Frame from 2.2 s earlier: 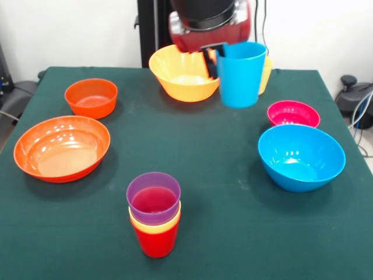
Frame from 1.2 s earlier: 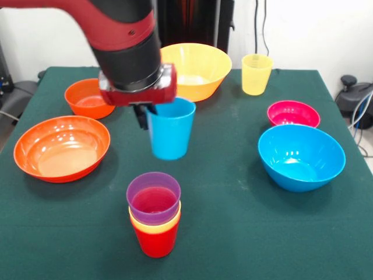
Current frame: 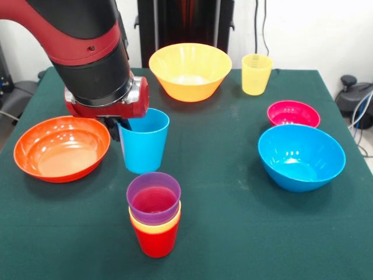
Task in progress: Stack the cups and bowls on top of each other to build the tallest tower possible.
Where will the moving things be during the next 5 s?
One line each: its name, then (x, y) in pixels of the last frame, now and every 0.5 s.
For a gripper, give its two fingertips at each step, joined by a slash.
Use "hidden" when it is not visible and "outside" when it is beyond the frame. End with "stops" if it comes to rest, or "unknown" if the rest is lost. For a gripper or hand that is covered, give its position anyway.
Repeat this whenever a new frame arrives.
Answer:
blue cup: (143, 139) (144, 127) (140, 118) (132, 120) (132, 123) (150, 129) (164, 140) (167, 150) (158, 154) stops
gripper: (126, 140)/(126, 140) (127, 129)/(127, 129) (123, 118)/(123, 118) (113, 121)/(113, 121) (109, 123)/(109, 123) (126, 129)/(126, 129) (153, 142)/(153, 142) (147, 151)/(147, 151) (135, 155)/(135, 155) stops

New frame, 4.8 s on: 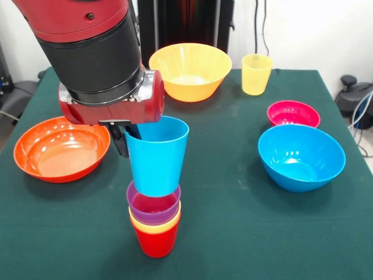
blue cup: (157, 155) (155, 155) (152, 153) (154, 153) (154, 166) (155, 176) (154, 176) (146, 174) (143, 174) (143, 176) (144, 177)
gripper: (136, 155)/(136, 155) (135, 155)/(135, 155) (132, 154)/(132, 154) (133, 154)/(133, 154) (135, 160)/(135, 160) (134, 174)/(134, 174) (137, 176)/(137, 176) (130, 175)/(130, 175) (124, 175)/(124, 175) stops

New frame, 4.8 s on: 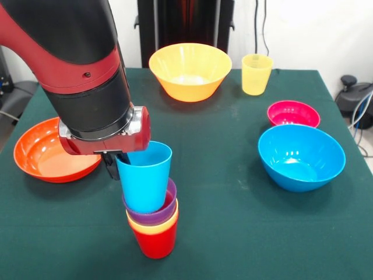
blue cup: (144, 177) (146, 177) (150, 190) (152, 199) stops
gripper: (125, 177)/(125, 177) (127, 177)/(127, 177) (140, 176)/(119, 177) (144, 176)/(116, 177) (154, 164)/(126, 167) (187, 121)/(160, 125) (199, 92)/(175, 98) (202, 67)/(181, 72) (219, 62)/(200, 67) (236, 68)/(217, 73) (246, 62)/(228, 68)

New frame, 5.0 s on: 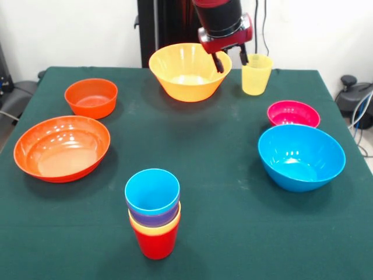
gripper: (244, 66)/(225, 71) (248, 55)/(231, 61) (256, 61)/(239, 67) (266, 67)/(250, 73) (269, 67)/(253, 72) (271, 66)/(255, 72) (272, 67)/(255, 72) (267, 76)/(251, 81) (255, 80)/(239, 85) (252, 79)/(237, 85) (251, 80)/(236, 85)

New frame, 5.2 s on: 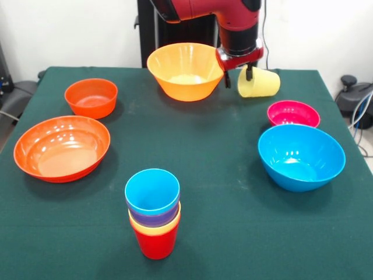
translucent yellow cup: (258, 82) (258, 83) (263, 83) (268, 82) (272, 80) (274, 77) (277, 75) (279, 74) (280, 73) (283, 73) (288, 73)
gripper: (249, 80)/(234, 85) (248, 80)/(232, 86) (252, 80)/(237, 85) (257, 78)/(242, 84) (263, 74)/(247, 81) (269, 70)/(254, 76) (279, 67)/(264, 75) (281, 66)/(266, 74) (282, 66)/(267, 74) (285, 65)/(270, 73) (291, 65)/(276, 72)

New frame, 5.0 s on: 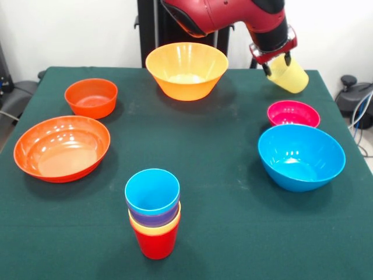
translucent yellow cup: (287, 73) (294, 73) (295, 73) (292, 74) (290, 76) (288, 80) (287, 82) (287, 82) (287, 82) (287, 82) (291, 81)
gripper: (289, 65)/(274, 73) (296, 64)/(281, 71) (297, 64)/(282, 71) (294, 64)/(279, 71) (288, 65)/(273, 72) (279, 68)/(263, 75) (272, 70)/(256, 77) (268, 72)/(252, 79) (279, 71)/(263, 79) (294, 68)/(277, 77) (298, 66)/(283, 75)

